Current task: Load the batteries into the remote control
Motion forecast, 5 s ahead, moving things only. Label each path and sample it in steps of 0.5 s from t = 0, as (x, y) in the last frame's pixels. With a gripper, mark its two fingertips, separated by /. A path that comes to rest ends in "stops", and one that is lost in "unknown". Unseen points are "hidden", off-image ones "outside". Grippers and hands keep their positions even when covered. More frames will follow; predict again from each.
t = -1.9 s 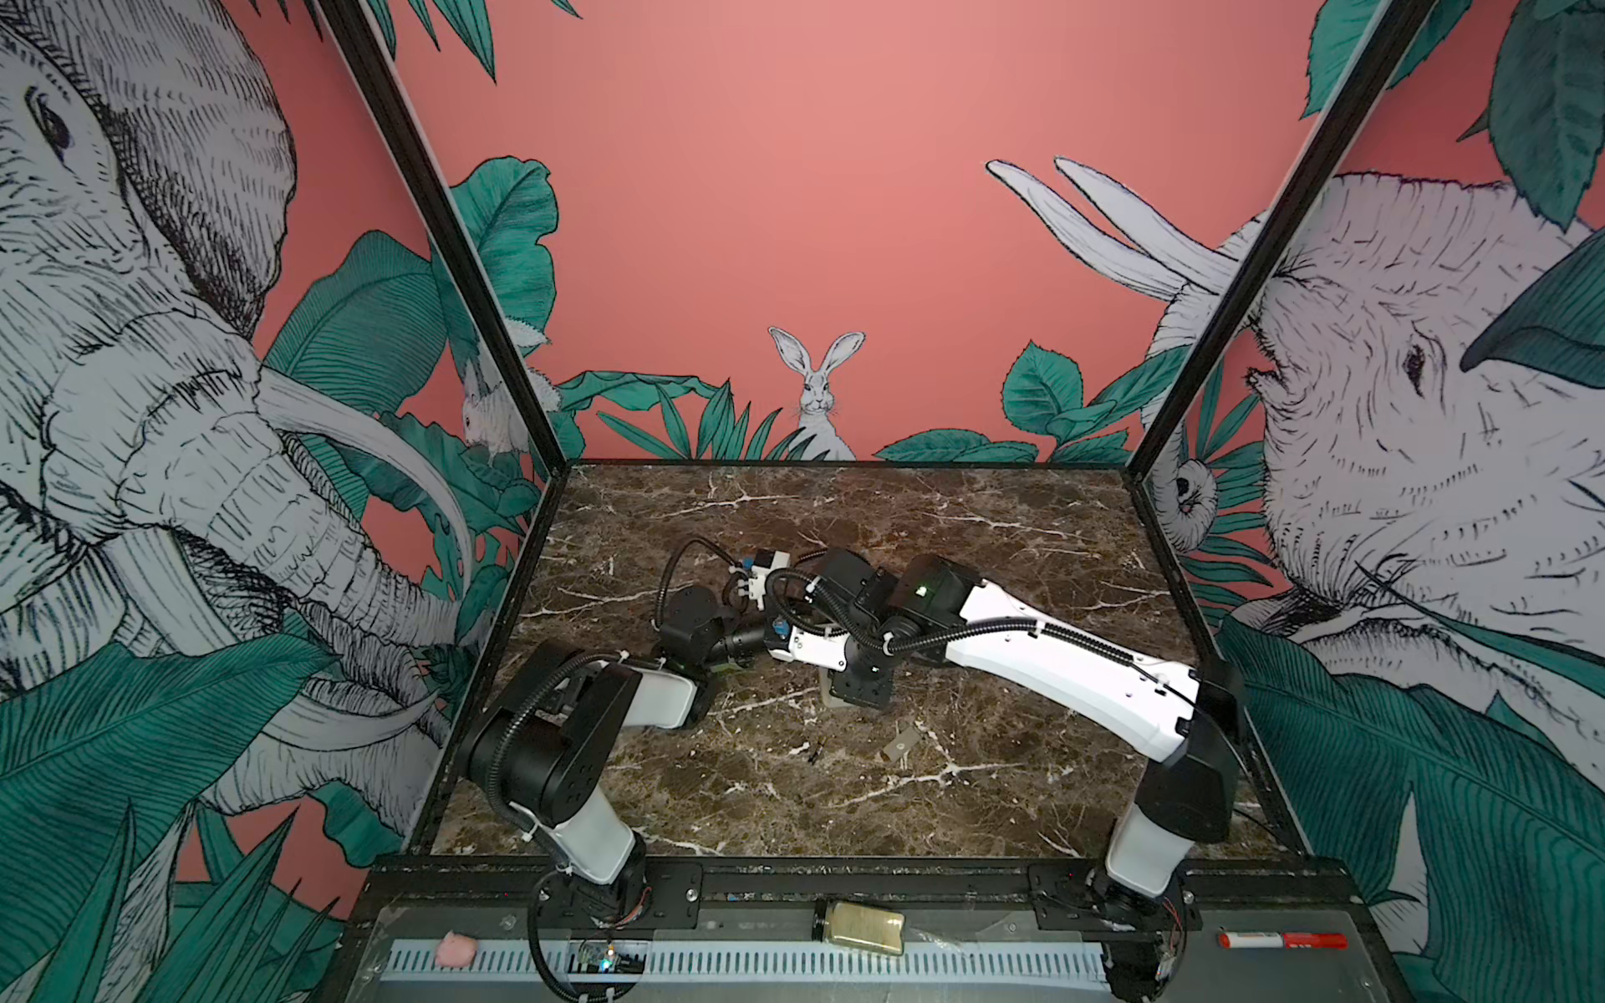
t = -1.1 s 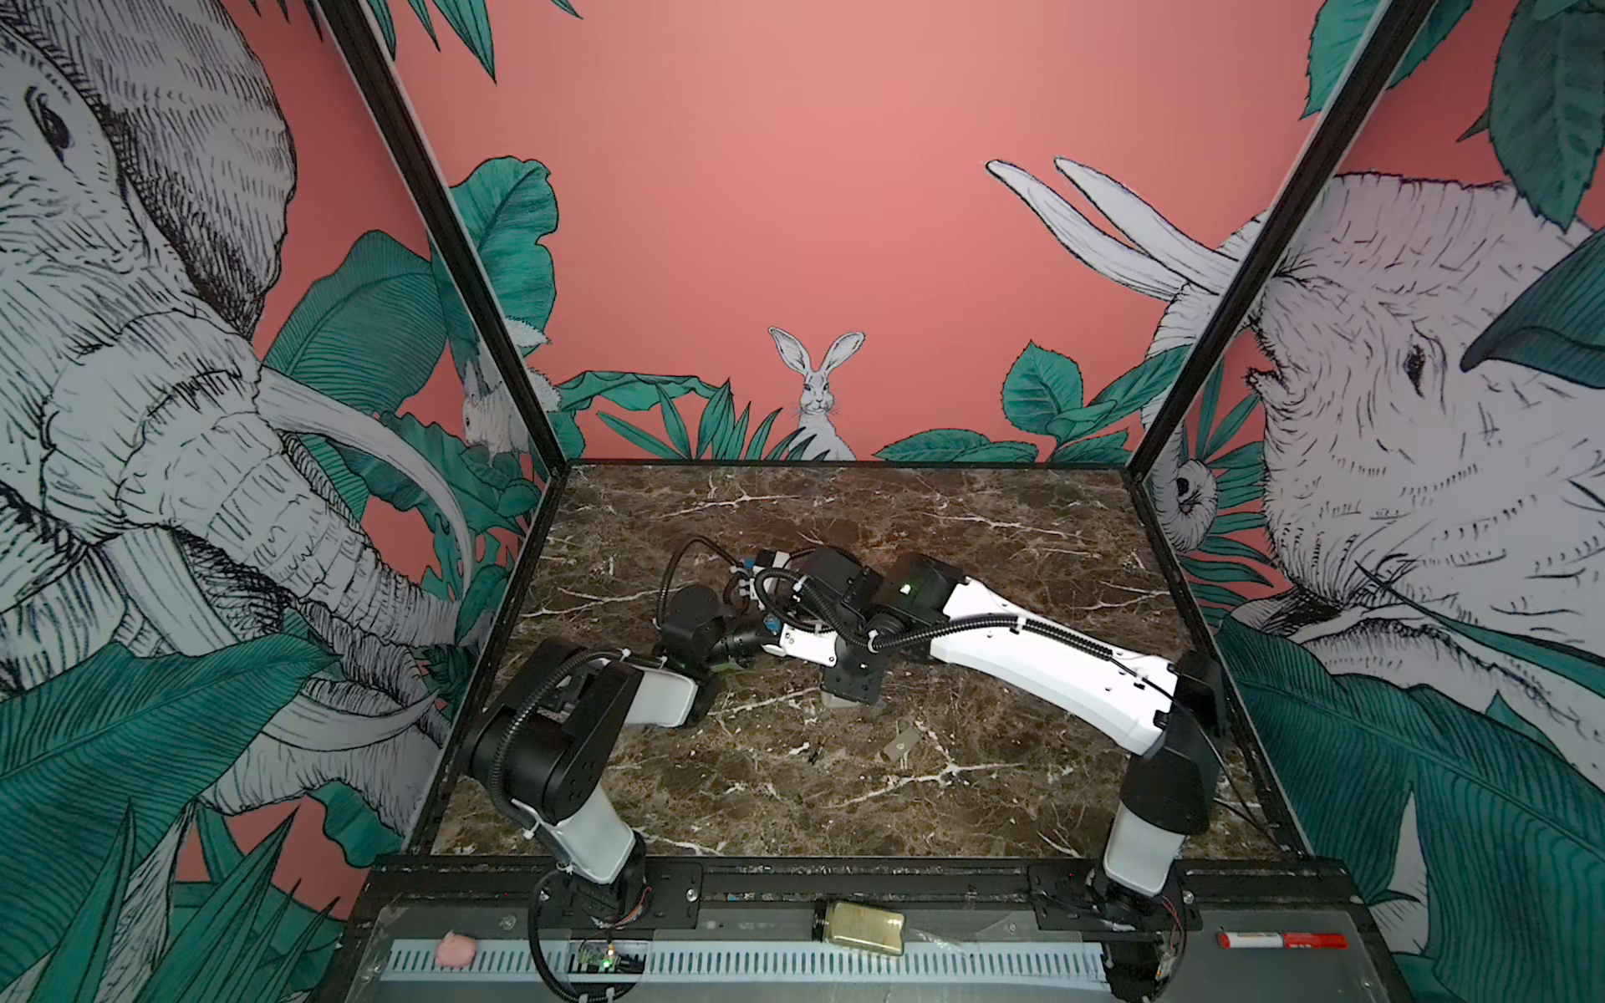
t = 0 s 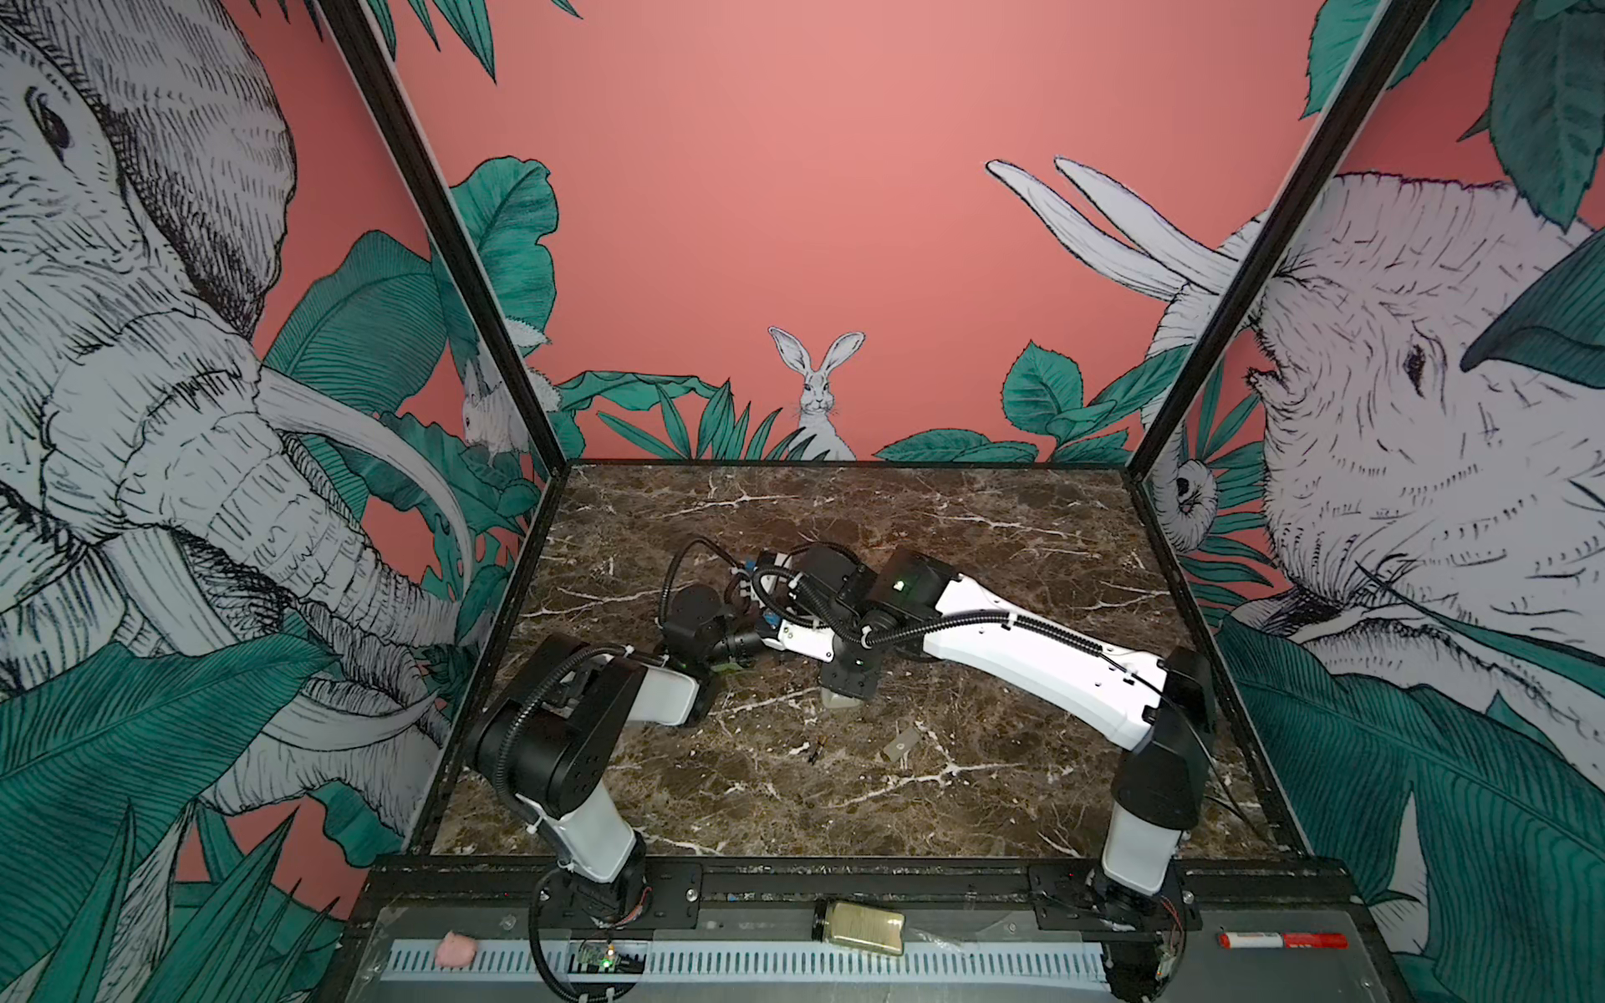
grey remote control: (840, 659) (838, 654) (835, 657) (828, 657) (799, 670) (782, 685) (775, 712) (762, 735) stops
black and gold battery: hidden hidden (838, 667) (828, 664) (801, 675) (785, 690) (777, 717) (765, 740) stops
left gripper: (845, 609)/(825, 632) (840, 607)/(820, 629) (838, 607)/(818, 629) (833, 607)/(810, 629) (802, 623)/(780, 644) (787, 637)/(762, 659) (777, 662)/(755, 685) (767, 687)/(745, 710) stops
right gripper: (830, 677)/(838, 682) (828, 672)/(835, 677) (835, 649)/(843, 654) (863, 644)/(873, 652) (857, 673)/(869, 682) (848, 692)/(860, 702) (820, 722)/(835, 730) (805, 730)/(823, 737) (801, 740)/(821, 746) stops

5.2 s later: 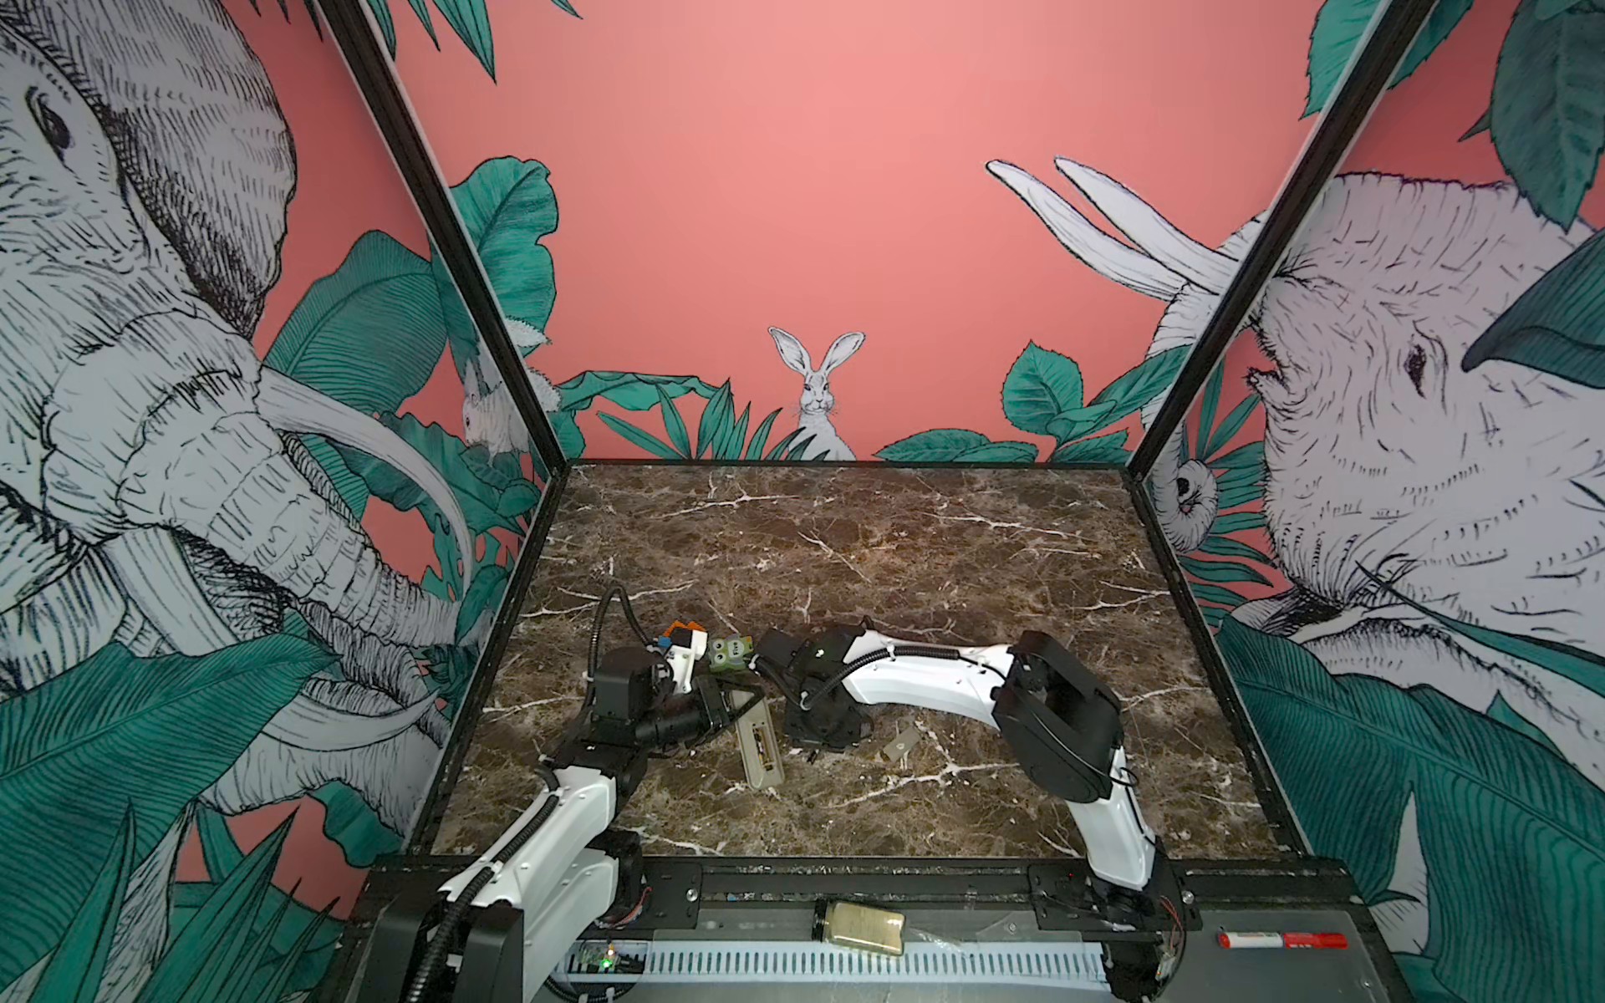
black and gold battery: (812, 755) (812, 755) (812, 755) (817, 749) (823, 742) (843, 744) (856, 745) (858, 743) (858, 740) (852, 735) (838, 722)
left gripper: (762, 695)/(740, 717) (762, 693)/(740, 716) (762, 692)/(740, 715) (762, 693)/(740, 716) (762, 695)/(740, 717) (773, 696)/(749, 719) (780, 696)/(755, 719) (781, 694)/(756, 716) (782, 691)/(757, 714) (784, 685)/(759, 707) (787, 672)/(762, 695)
right gripper: (802, 747)/(820, 752) (805, 747)/(819, 751) (807, 747)/(818, 750) (812, 743)/(822, 746) (818, 737)/(828, 742) (838, 739)/(848, 744) (851, 740)/(861, 745) (853, 738)/(863, 743) (853, 735)/(863, 740) (848, 730)/(857, 735) (835, 719)/(843, 724)

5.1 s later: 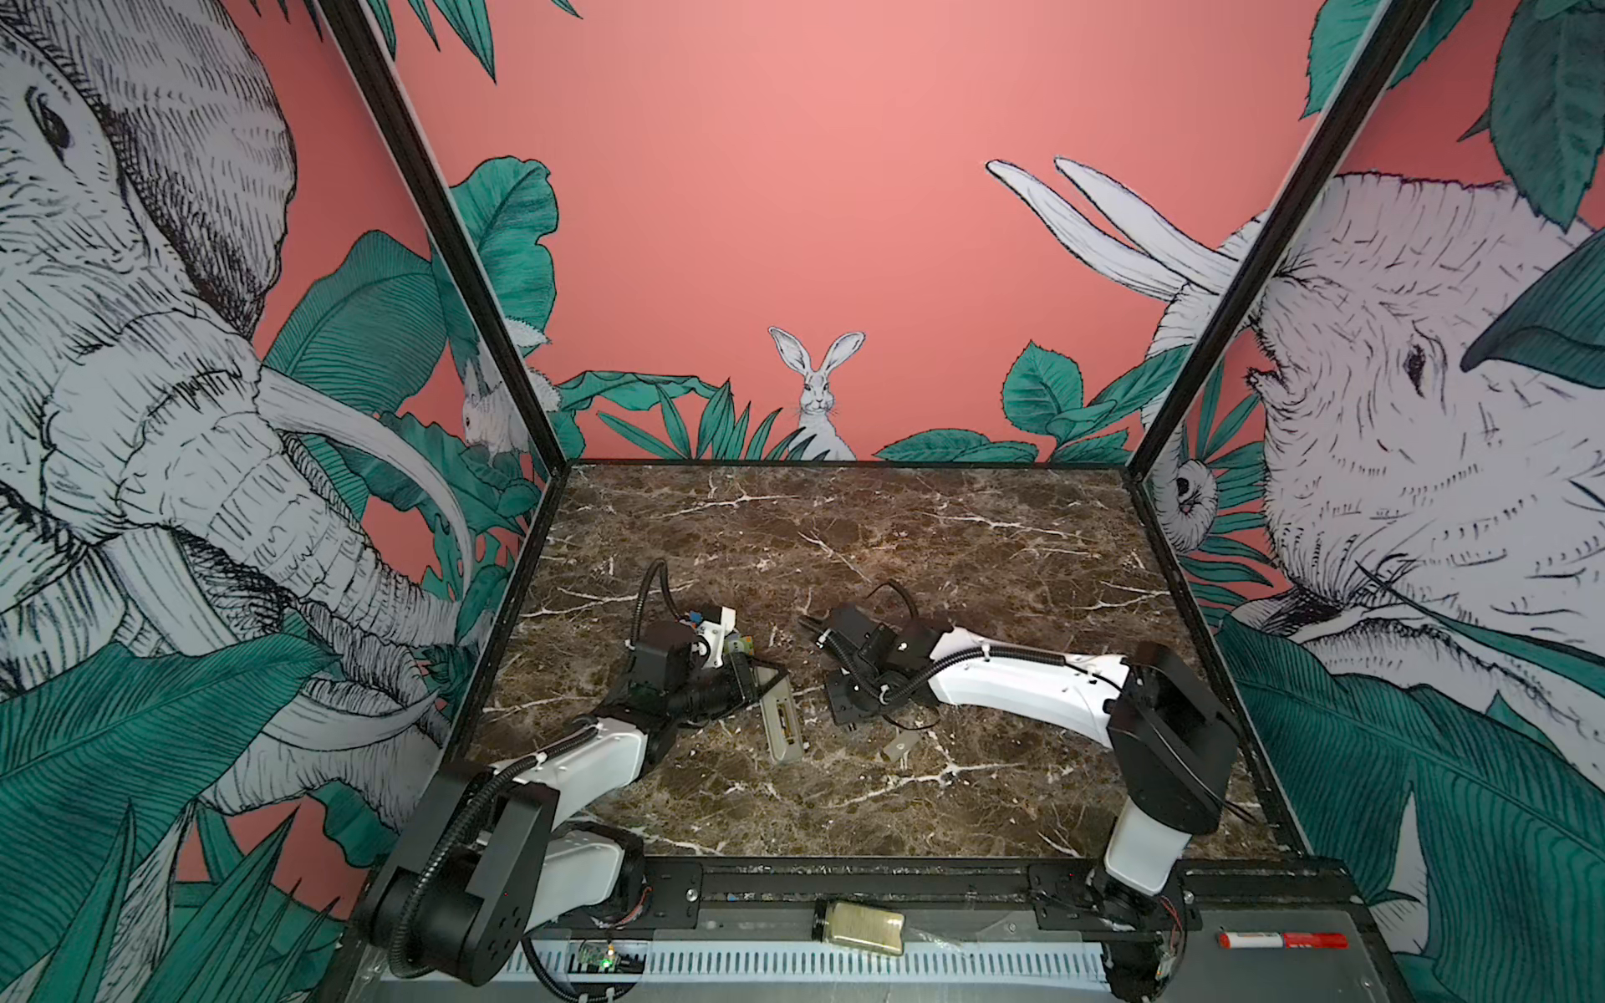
grey remote control: (780, 720) (785, 705) (790, 692) (791, 686) (793, 682) (793, 682) (794, 682) stops
black and gold battery: (787, 725) (790, 710) (795, 697) (796, 692) (798, 687) (798, 687) (799, 687) (800, 687) (801, 688) stops
black and gold battery: (835, 720) (830, 695) (818, 687) (815, 686) (812, 685) (812, 685) (808, 686) (805, 687) (805, 688) stops
left gripper: (787, 670)/(762, 692) (787, 654)/(765, 677) (790, 647)/(767, 667) (791, 641)/(767, 661) (793, 636)/(767, 657) (793, 634)/(767, 657) (794, 633)/(769, 655) (795, 632)/(770, 654) (797, 633)/(772, 656) (802, 635)/(777, 658) (807, 642)/(782, 663)
right gripper: (833, 717)/(840, 722) (828, 692)/(835, 697) (815, 685)/(823, 690) (812, 683)/(820, 688) stops

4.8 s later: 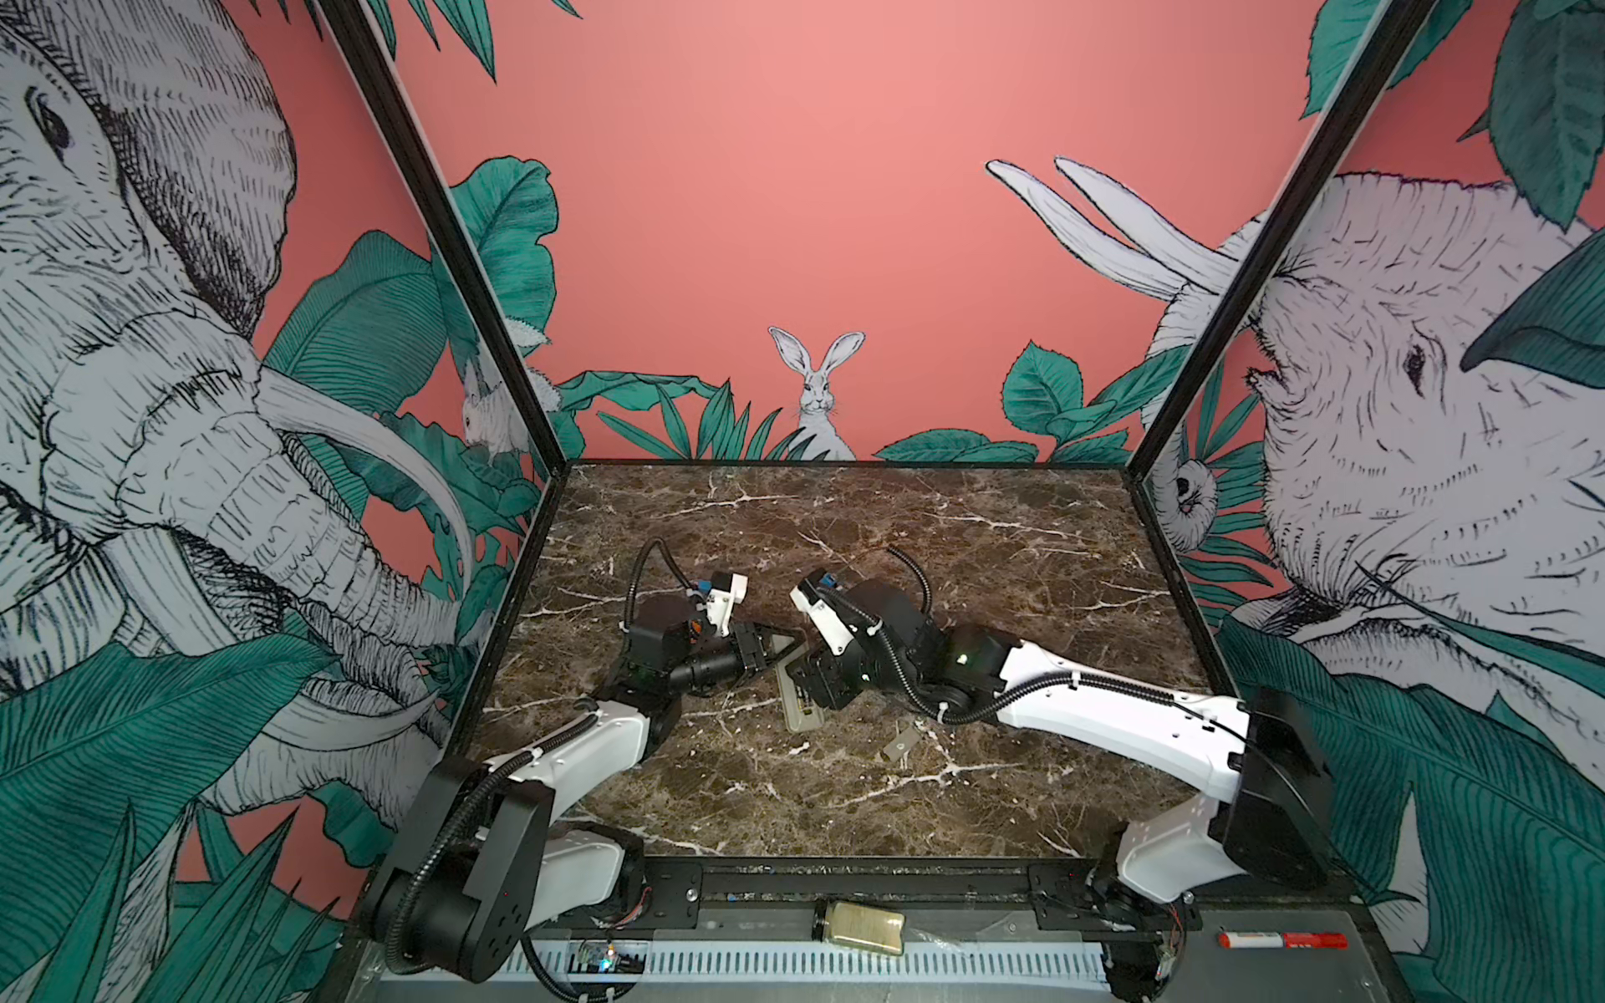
grey remote control: (800, 687) (805, 700) (805, 707) stops
black and gold battery: (802, 695) (805, 707) (805, 715) stops
black and gold battery: (807, 695) (810, 707) (812, 715) stops
left gripper: (805, 637)/(780, 659) (810, 649)/(785, 670) (812, 657)/(787, 677) stops
right gripper: (802, 687)/(810, 692) (805, 700)/(812, 705) (815, 697)/(823, 702) (812, 700)/(820, 705) (812, 703)/(819, 708) (810, 710)/(818, 715) stops

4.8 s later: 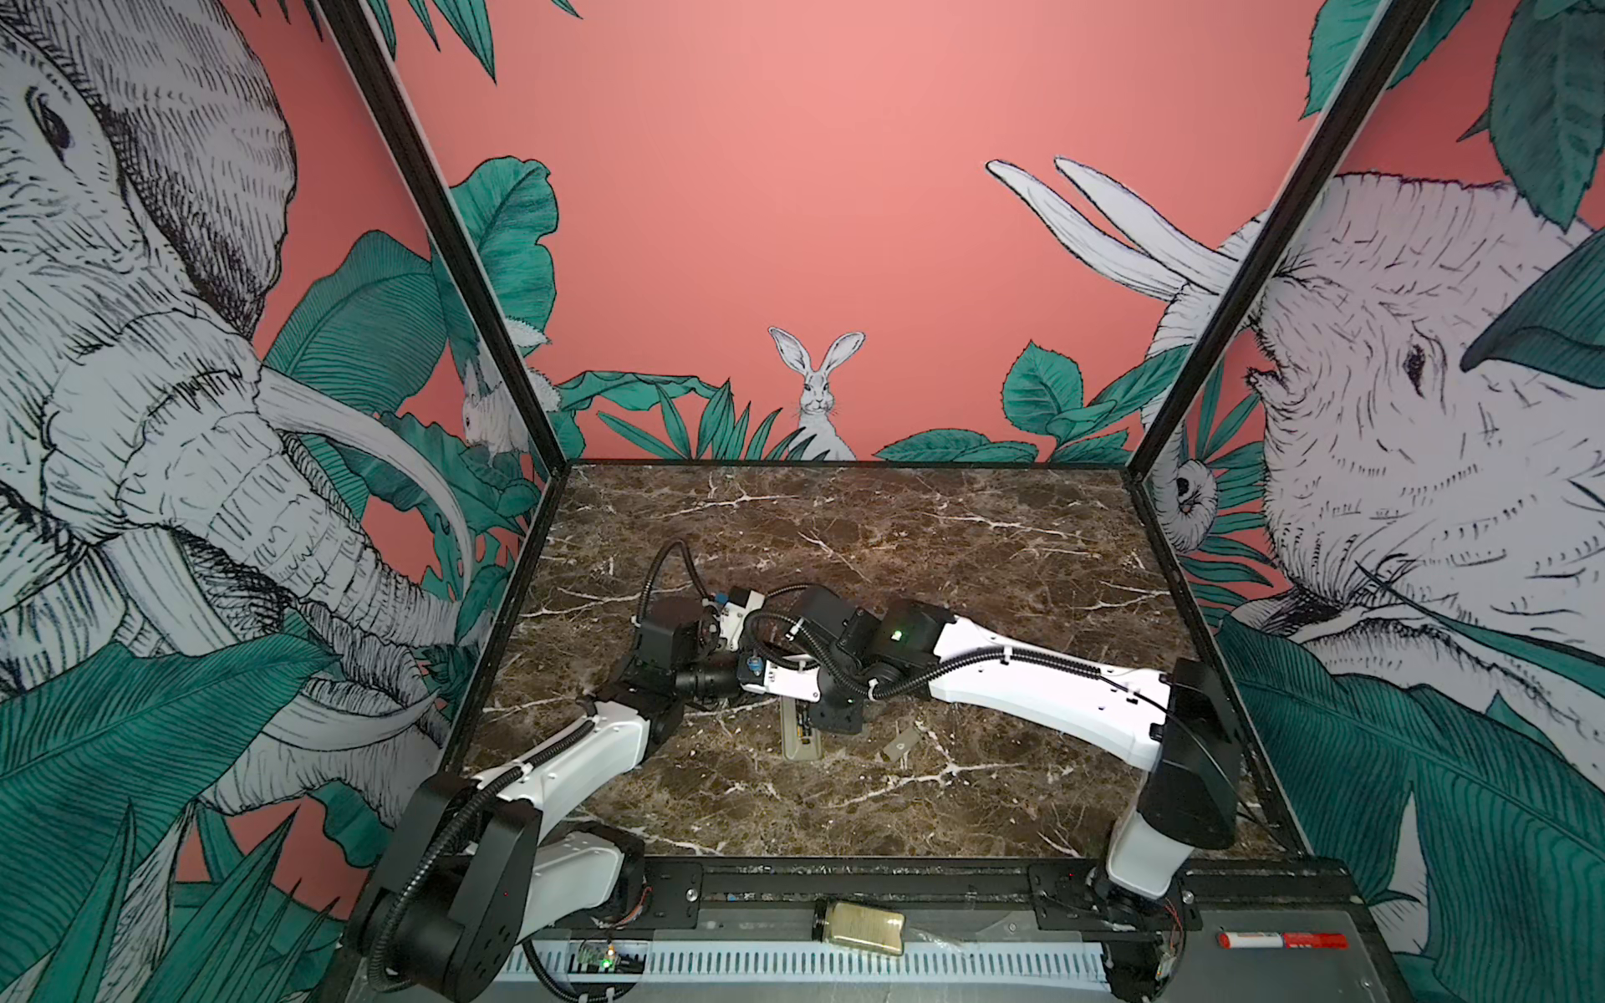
right gripper: (805, 720)/(812, 725) (805, 720)/(812, 725) (807, 717)/(814, 722) (812, 711)/(820, 716) (817, 695)/(824, 701) (848, 689)/(857, 696) (869, 695)/(883, 702) (874, 719)/(896, 726) (873, 733)/(901, 744) (876, 738)/(906, 752) (880, 740)/(910, 755)

